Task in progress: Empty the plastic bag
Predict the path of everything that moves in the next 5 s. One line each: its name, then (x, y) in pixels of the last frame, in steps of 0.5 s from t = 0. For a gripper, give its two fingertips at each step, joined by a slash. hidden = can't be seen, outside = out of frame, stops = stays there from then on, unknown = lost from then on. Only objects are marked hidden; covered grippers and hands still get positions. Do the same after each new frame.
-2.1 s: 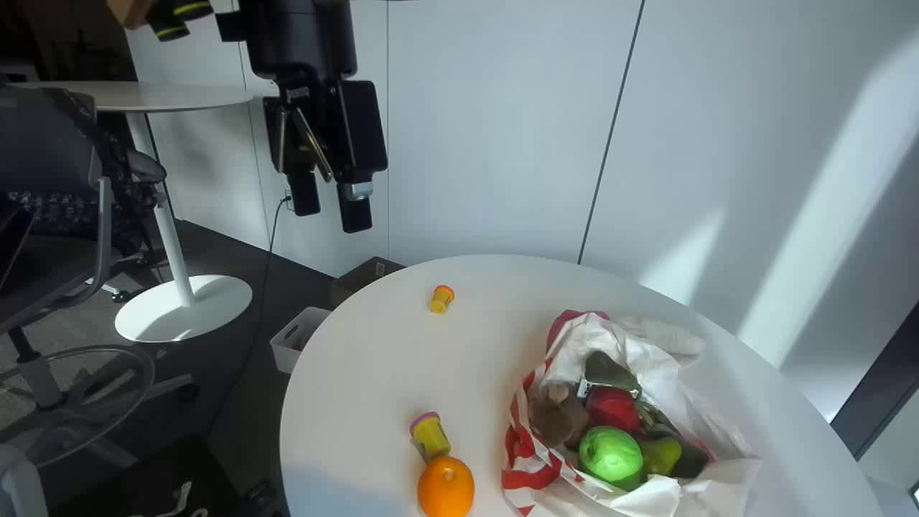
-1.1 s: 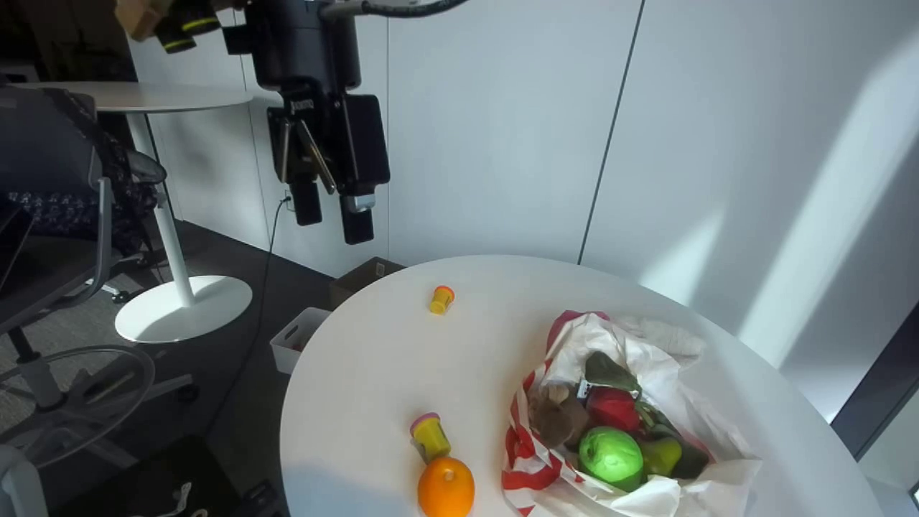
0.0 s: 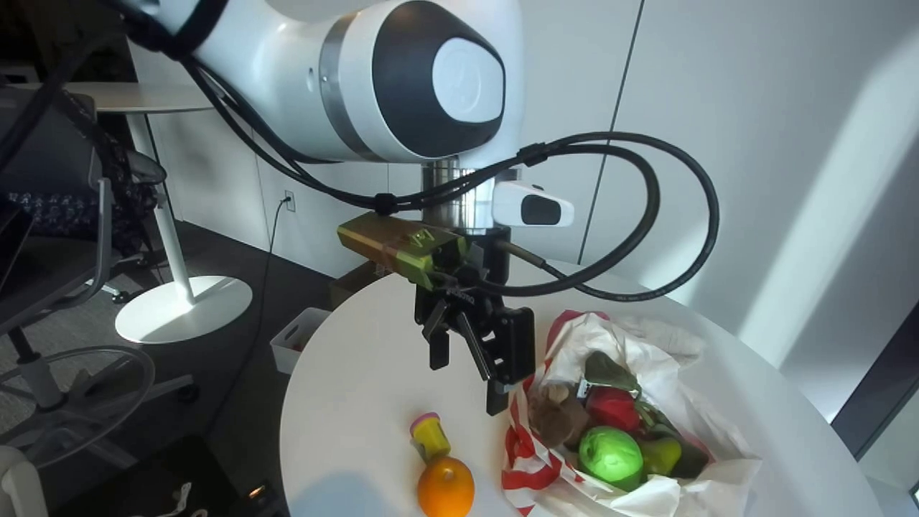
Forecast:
brown plush animal: (557, 416) (557, 416) (557, 416) (570, 420) (583, 423) (596, 423) (612, 364) (598, 314) (491, 293) (412, 356) (432, 358)
bright green apple: (610, 455) (610, 455) (610, 455) (624, 461) (637, 467) (648, 472) (637, 466) stops
red plush radish with green leaves: (617, 404) (617, 404) (617, 404) (626, 406) (635, 408) (643, 412) (644, 423) stops
olive green pear: (658, 455) (658, 455) (658, 455) (666, 456) (674, 457) (682, 458) stops
white and red plastic bag: (626, 425) (626, 425) (626, 425) (633, 426) (641, 427) stops
gripper: (497, 407)/(442, 368) (508, 458)/(459, 415) (553, 460)/(502, 428) (586, 451)/(540, 426) (578, 457)/(558, 446) (593, 438)/(582, 432) (599, 378)/(588, 369) (569, 321)/(558, 312) (470, 294)/(460, 286) (390, 378)/(379, 368) (428, 374)/(395, 349)

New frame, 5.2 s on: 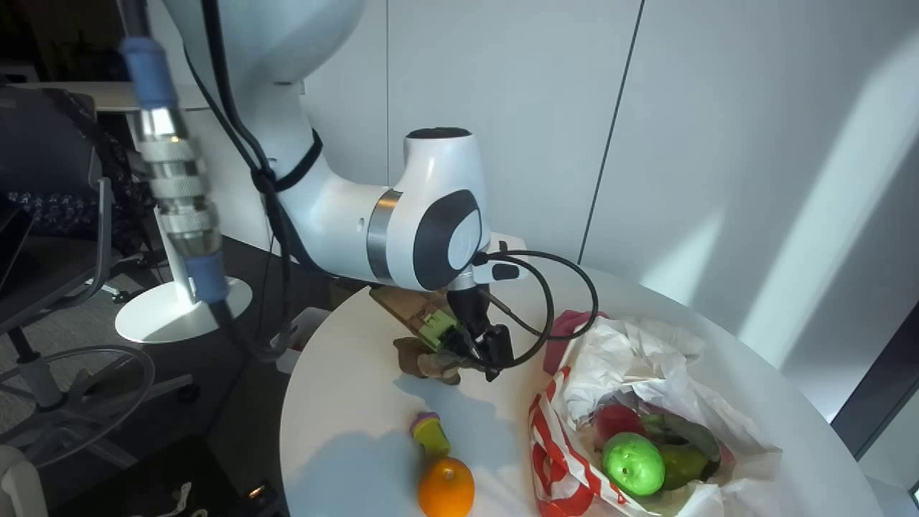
brown plush animal: (439, 359) (460, 400) (462, 408) (462, 408) (462, 408) (462, 408) (462, 408) (464, 405) (465, 402) stops
bright green apple: (633, 464) (633, 464) (633, 464) (633, 467) (636, 475) (636, 429) (567, 359) (520, 380) (473, 401) (487, 389) (507, 375)
gripper: (488, 373)/(449, 344) (586, 414)/(547, 373) (629, 446)/(598, 399) (651, 483)/(624, 431) (645, 490)/(625, 446) (650, 440)/(628, 401) (583, 366)/(556, 333) (476, 402)/(452, 369) (481, 413)/(451, 386) (508, 375)/(477, 355) (521, 376)/(492, 359)

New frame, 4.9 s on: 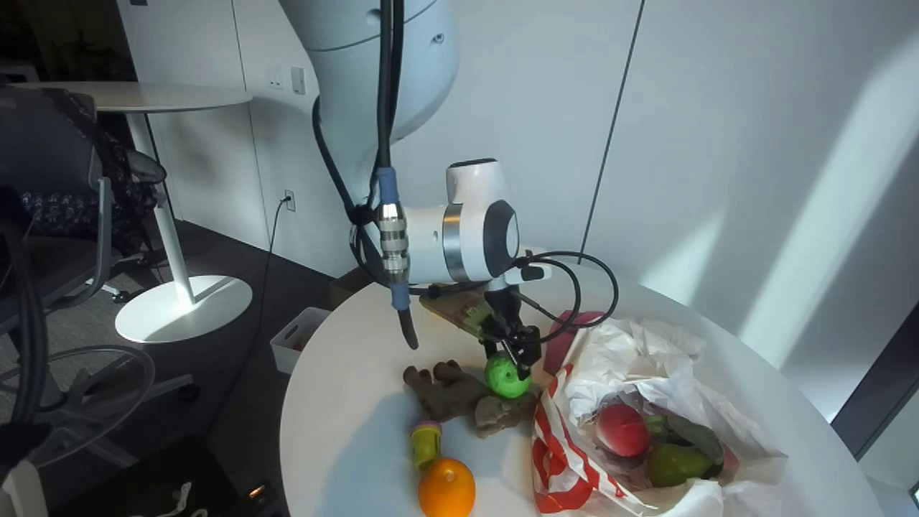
red plush radish with green leaves: (646, 431) (646, 431) (646, 431) (646, 431) (648, 431) (661, 430) stops
gripper: (522, 374)/(493, 357) (523, 378)/(489, 359) (567, 353)/(536, 330) (648, 447)/(615, 406) (636, 469)/(611, 427) (648, 464)/(627, 422) (645, 439)/(625, 398) (637, 432)/(620, 390) (633, 439)/(619, 403) (628, 433)/(622, 420) (635, 429)/(630, 421)

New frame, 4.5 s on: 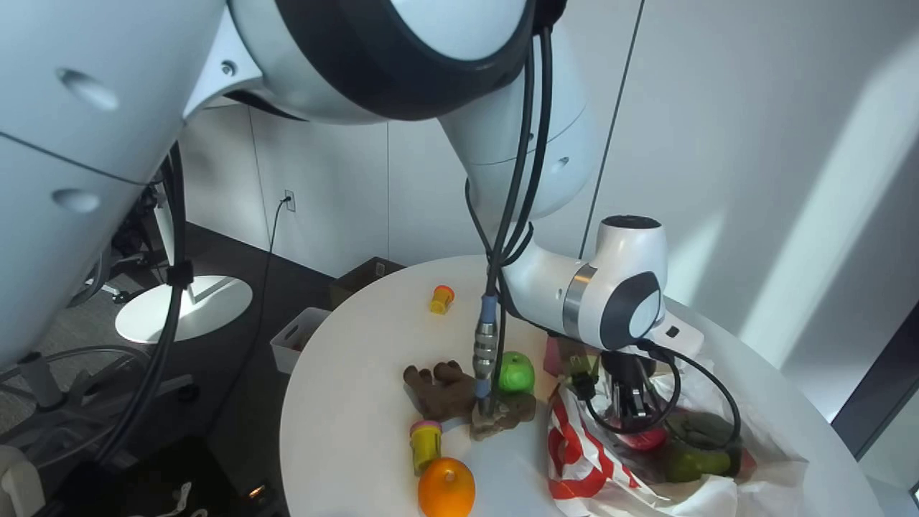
red plush radish with green leaves: (665, 429) (664, 425) (604, 368) (520, 322) (434, 330) (401, 351) stops
gripper: (627, 432)/(623, 421) (635, 427)/(630, 419) (609, 363)/(603, 357) (496, 319)/(490, 314) (399, 335)/(394, 331) (393, 359)/(372, 343) (499, 350)/(462, 324) (616, 379)/(577, 345) (654, 428)/(618, 391) (672, 463)/(639, 421) (684, 482)/(654, 437)

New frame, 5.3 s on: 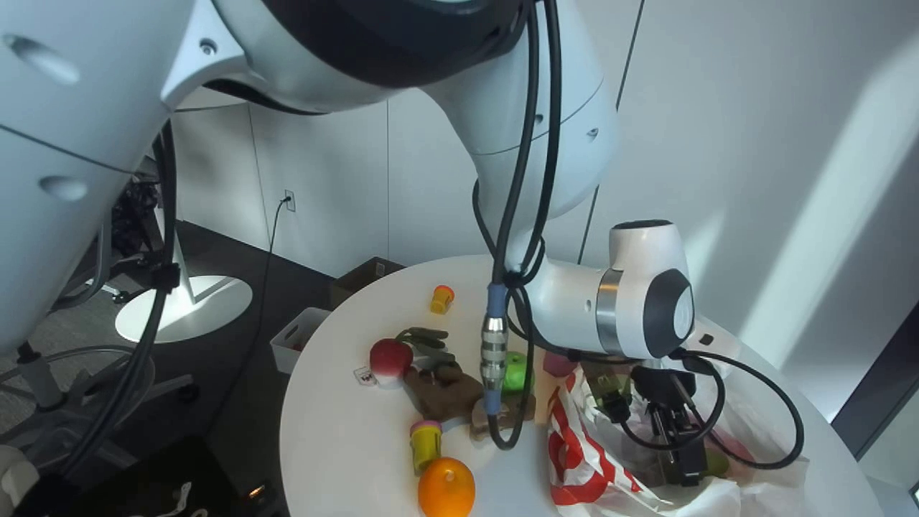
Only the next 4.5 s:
bright green apple: (513, 375) (513, 375) (513, 375) (513, 375) (513, 375) (513, 375) (513, 375) (517, 377) (525, 380) (531, 382)
olive green pear: (694, 464) (693, 464) (691, 464) (683, 448) (630, 389) (526, 354) (469, 354) (474, 353) (492, 354) (499, 359)
gripper: (687, 482)/(659, 436) (688, 479)/(664, 433) (695, 484)/(678, 447) (688, 462)/(670, 427) (648, 403)/(623, 374) (540, 361)/(512, 339) (473, 371)/(443, 356) (490, 346)/(461, 338) (511, 367)/(482, 360) (518, 357)/(482, 350)

